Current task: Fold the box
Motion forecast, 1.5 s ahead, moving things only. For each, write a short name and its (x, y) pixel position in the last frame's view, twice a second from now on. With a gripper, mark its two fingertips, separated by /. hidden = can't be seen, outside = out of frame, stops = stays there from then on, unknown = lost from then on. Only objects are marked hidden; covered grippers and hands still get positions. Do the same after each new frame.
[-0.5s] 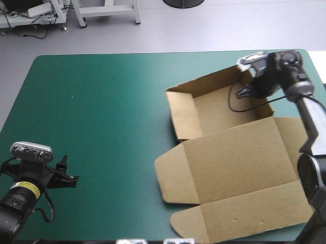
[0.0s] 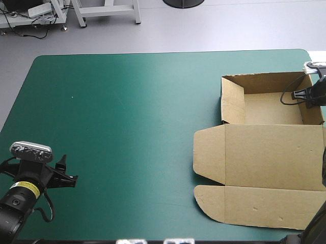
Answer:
left gripper: (32, 151)/(66, 155) (32, 150)/(67, 153) (33, 149)/(69, 152) (35, 146)/(72, 149)
right gripper: (307, 101)/(311, 100) (306, 83)/(317, 80) (298, 81)/(315, 75) (271, 120)/(296, 112)

